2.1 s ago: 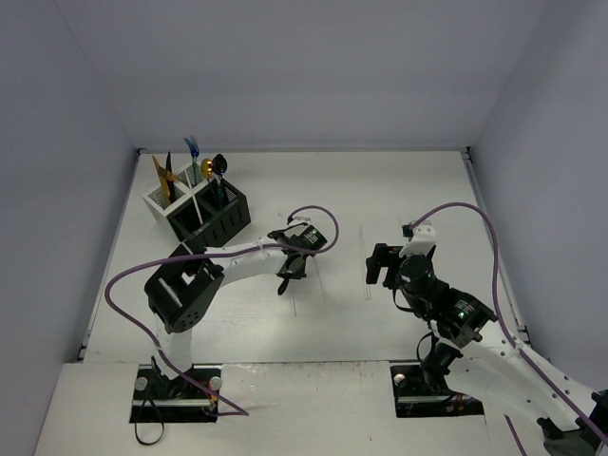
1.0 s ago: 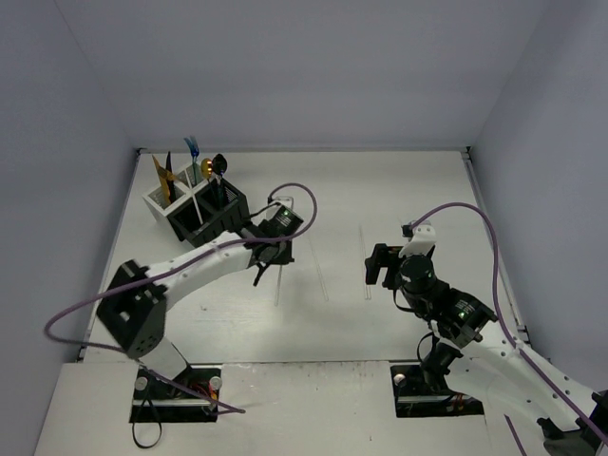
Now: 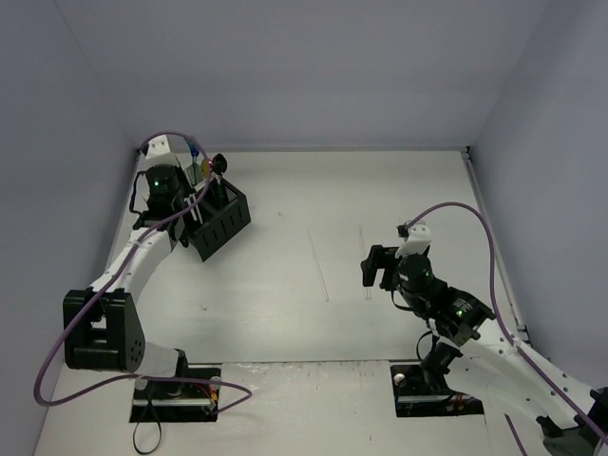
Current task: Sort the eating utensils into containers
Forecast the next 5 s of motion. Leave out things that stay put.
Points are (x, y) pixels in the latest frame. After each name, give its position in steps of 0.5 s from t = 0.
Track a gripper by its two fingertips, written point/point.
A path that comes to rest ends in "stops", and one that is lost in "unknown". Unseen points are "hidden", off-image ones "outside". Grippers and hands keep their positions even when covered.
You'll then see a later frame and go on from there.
white chopstick: (189, 181) hidden (195, 197) stops
white chopstick: (317, 265) (317, 265) (317, 265) (317, 265) (316, 265) (280, 220) (189, 175) (189, 180) (194, 194) stops
robot's left gripper: (177, 176)/(182, 175) (199, 190)/(220, 185) (286, 252)/(306, 251) (310, 269)/(323, 268) (313, 267)/(316, 267) (282, 231)/(286, 231) (189, 182)/(193, 182) (185, 186)/(193, 184) (163, 191)/(192, 183) (180, 238)/(208, 234) (186, 248)/(213, 244)
robot's right gripper: (363, 263)/(393, 261) (362, 264)/(393, 262) (363, 263)/(394, 262) (366, 263)/(396, 262) (367, 262)/(397, 262) (365, 263)/(396, 263) (362, 265)/(392, 264) (362, 262)/(393, 262) (393, 237)/(422, 245) (402, 248)/(426, 257) (407, 253)/(423, 257)

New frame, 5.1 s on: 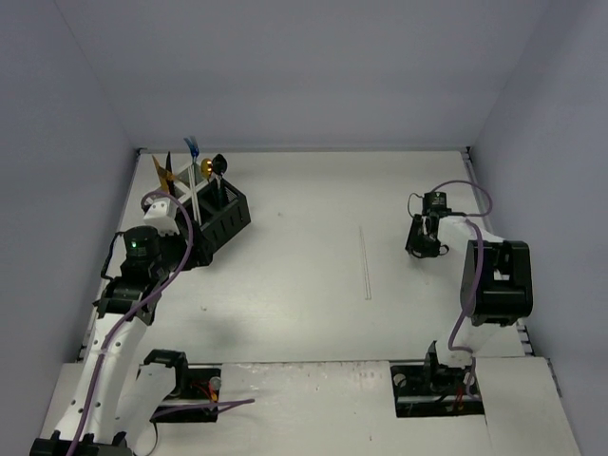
white chopstick: (413, 250) (388, 246) (316, 234) (288, 235) (273, 227) hidden (195, 178) (196, 188) (196, 195) stops
robot's left gripper: (186, 248)/(213, 244) (199, 247)/(224, 244) (260, 223)/(281, 225) (275, 216)/(295, 218) (275, 211)/(279, 212) (193, 171)/(198, 170) (185, 165)/(190, 165) (173, 172)/(195, 171) (183, 228)/(205, 227) (188, 238)/(210, 237) (189, 238)/(211, 237)
robot's right gripper: (409, 253)/(421, 256) (389, 252)/(391, 252) (315, 235)/(318, 233) (292, 243)/(294, 241) (283, 243)/(292, 234) (312, 238)/(332, 228) (340, 253)/(362, 247) (363, 256)/(384, 256) (370, 269)/(382, 268) (366, 267)/(378, 266) (369, 265)/(375, 264)

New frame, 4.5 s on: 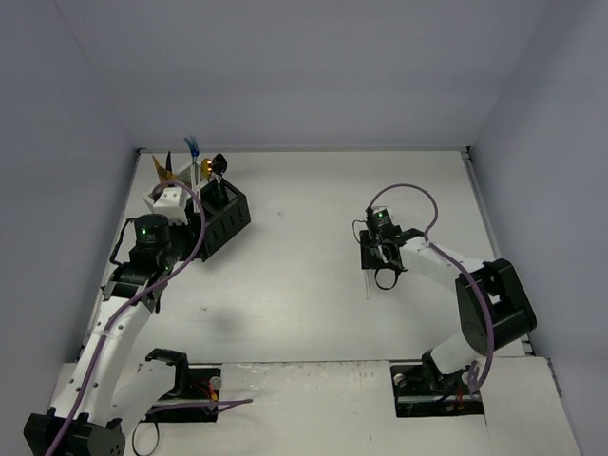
white chopstick: (366, 263) (362, 253) (358, 243) (331, 236) (313, 234) (279, 219) (191, 168) (195, 181) (197, 194) stops
white chopstick: (363, 263) (361, 263) (358, 263) (357, 263) (357, 263) (357, 263) (357, 263) (357, 263) (357, 263) (353, 262) (343, 261)
robot's left gripper: (188, 238)/(210, 237) (189, 238)/(211, 237) (205, 240)/(228, 239) (274, 223)/(299, 227) (299, 219)/(310, 220) (283, 208)/(287, 208) (173, 155)/(178, 155) (187, 176)/(191, 176) (163, 184)/(193, 180) (178, 232)/(207, 229) (205, 254)/(231, 251)
robot's right gripper: (366, 266)/(378, 265) (367, 265)/(376, 265) (377, 259)/(379, 258) (331, 242)/(333, 241) (312, 247)/(314, 245) (304, 248)/(327, 234) (327, 253)/(356, 244) (338, 256)/(367, 251) (342, 270)/(366, 269) (349, 274)/(362, 274) (351, 270)/(354, 270)

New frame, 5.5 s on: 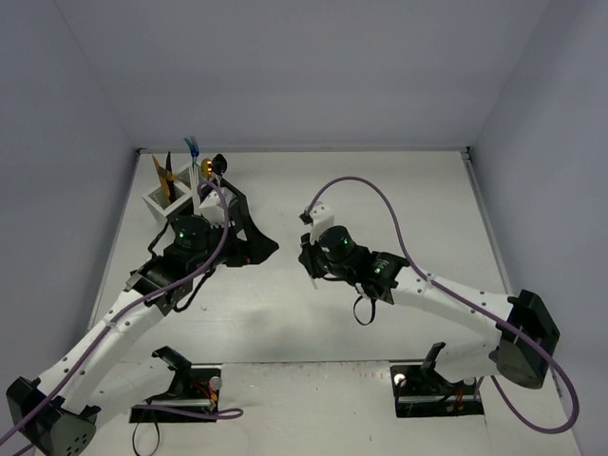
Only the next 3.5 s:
white chopstick: (304, 246) (283, 242) (256, 226) (206, 186) (194, 190) (195, 195) stops
robot's left gripper: (252, 245)/(276, 243) (273, 235)/(289, 233) (262, 220)/(266, 220) (182, 168)/(186, 167) (175, 182)/(199, 179) (124, 219)/(162, 210) (119, 279)/(156, 269) (117, 285)/(153, 271)
robot's right gripper: (299, 259)/(302, 257) (284, 260)/(287, 258) (278, 267)/(298, 251) (309, 265)/(333, 249) (331, 264)/(359, 250) (360, 251)/(401, 240) (409, 236)/(455, 236) (420, 236)/(467, 240)

